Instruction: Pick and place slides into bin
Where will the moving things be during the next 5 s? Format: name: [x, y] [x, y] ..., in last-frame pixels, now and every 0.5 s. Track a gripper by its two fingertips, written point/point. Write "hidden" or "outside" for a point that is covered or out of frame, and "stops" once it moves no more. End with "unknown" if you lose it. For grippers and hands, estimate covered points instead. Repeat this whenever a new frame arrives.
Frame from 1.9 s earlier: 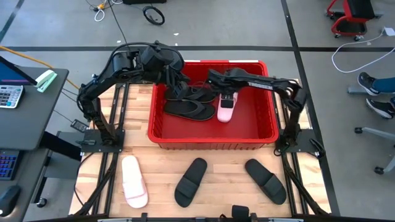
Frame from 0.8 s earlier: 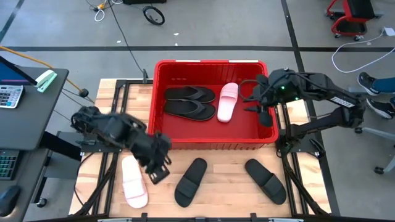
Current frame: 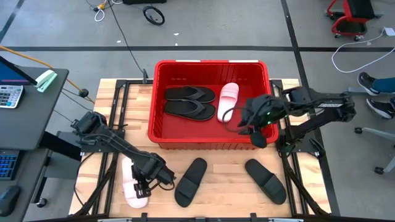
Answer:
pink slide sandal: [135, 181] [135, 181] [135, 182] [135, 182] [136, 183] [139, 185] [141, 188] [160, 190] [190, 147] [211, 101] [223, 69]
robot's left gripper: [134, 179]/[136, 188] [129, 175]/[129, 182] [133, 179]/[134, 185] [139, 182]/[140, 189] [138, 182]/[139, 189] [136, 184]/[138, 190] [142, 192]/[142, 193] [155, 205]/[155, 205] [194, 139]/[195, 139] [217, 103]/[217, 104] [220, 70]/[220, 70]
robot's right gripper: [239, 135]/[238, 128] [234, 156]/[233, 148] [235, 164]/[233, 156] [236, 164]/[234, 157] [236, 164]/[234, 157] [237, 167]/[235, 159] [238, 169]/[236, 161] [238, 173]/[237, 165] [240, 176]/[240, 168] [251, 113]/[253, 108] [270, 76]/[275, 69]

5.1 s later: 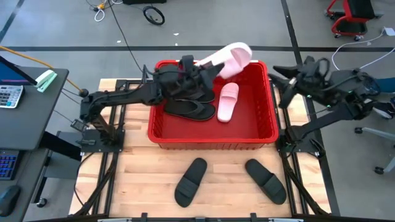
pink slide sandal: [225, 62] [225, 39] [227, 41] [230, 45] [232, 50] [233, 50] [239, 53] [249, 71] [247, 84] [243, 92] [245, 94]
robot's left gripper: [224, 64]/[224, 64] [216, 42]/[216, 42] [218, 44]/[218, 44] [220, 46]/[220, 46] [223, 53]/[222, 53] [225, 57]/[224, 58] [226, 62]/[224, 64] [217, 54]/[212, 56] [215, 54]/[211, 56] [214, 56]/[210, 59] [215, 58]/[210, 60]
robot's right gripper: [266, 75]/[271, 68] [236, 66]/[243, 58] [226, 65]/[232, 57] [251, 55]/[258, 47] [246, 53]/[251, 44] [252, 45]/[253, 44] [268, 37]/[269, 35] [271, 54]/[272, 54] [253, 71]/[254, 71] [247, 73]/[248, 73] [250, 78]/[251, 78]

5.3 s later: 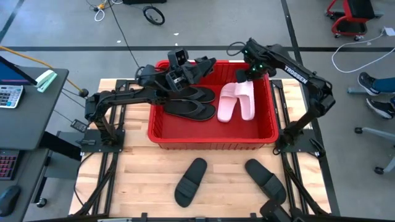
robot's left gripper: [215, 59]/[210, 61] [215, 63]/[211, 65] [220, 68]/[217, 70] [228, 66]/[228, 66] [228, 49]/[228, 49] [234, 62]/[234, 62] [232, 46]/[232, 46] [230, 47]/[230, 48] [230, 49]/[230, 50] [230, 49]/[230, 50] [232, 70]/[232, 71]
robot's right gripper: [247, 79]/[250, 79] [249, 79]/[254, 78] [254, 80]/[259, 77] [270, 81]/[270, 80] [268, 78]/[269, 77] [255, 83]/[255, 83] [246, 89]/[246, 89] [250, 88]/[250, 88] [247, 96]/[247, 96] [240, 91]/[240, 91] [265, 90]/[265, 89]

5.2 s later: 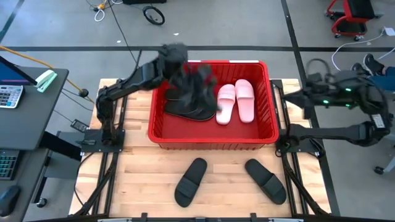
black slide sandal: [191, 183] [191, 183] [191, 183] [191, 183] [190, 183] [191, 186] [199, 191] [212, 149] [208, 135] [201, 132] [194, 132]
robot's left gripper: [221, 112]/[221, 112] [194, 173]/[193, 174] [198, 188]/[197, 195] [194, 182]/[193, 190] [189, 179]/[188, 186] [186, 189]/[185, 195] [199, 200]/[199, 200] [219, 158]/[219, 158] [209, 98]/[210, 99] [216, 116]/[216, 116] [206, 131]/[206, 131]
robot's right gripper: [280, 97]/[280, 97] [285, 101]/[285, 100] [267, 106]/[266, 105] [248, 110]/[246, 106] [241, 107]/[240, 103] [241, 107]/[240, 103] [243, 107]/[242, 103] [249, 108]/[249, 105] [254, 107]/[254, 103] [254, 103]/[254, 99] [254, 103]/[254, 99]

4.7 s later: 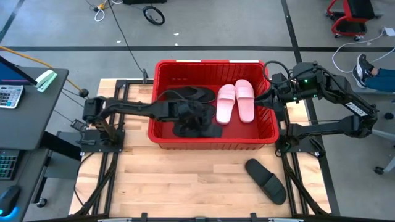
black slide sandal: [197, 130] [191, 133] [191, 136] [199, 132] [214, 115] [209, 127] [207, 131] stops
robot's left gripper: [208, 128]/[209, 128] [201, 134]/[201, 134] [198, 138]/[200, 137] [202, 129]/[207, 126] [211, 107]/[213, 102] [204, 107]/[207, 105] [201, 79]/[202, 81] [196, 62]/[196, 62] [197, 51]/[197, 52] [196, 50]/[196, 51] [194, 48]/[195, 49]
robot's right gripper: [254, 103]/[254, 99] [254, 103]/[254, 99] [254, 103]/[254, 99] [254, 103]/[254, 100] [258, 111]/[257, 107] [262, 113]/[261, 109] [262, 113]/[261, 108] [259, 93]/[260, 88] [247, 81]/[248, 77] [233, 101]/[232, 98] [226, 113]/[225, 110]

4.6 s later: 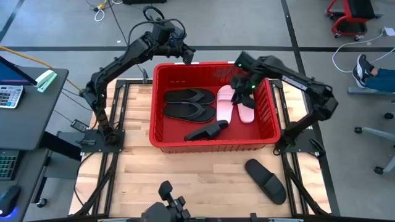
robot's right gripper: [232, 105]/[231, 101] [225, 115]/[224, 112] [223, 122]/[221, 118] [223, 121]/[221, 117] [224, 126]/[222, 122] [221, 122]/[219, 118] [216, 116]/[214, 112] [214, 122]/[213, 118] [208, 115]/[208, 111] [209, 111]/[209, 111] [208, 125]/[208, 124]

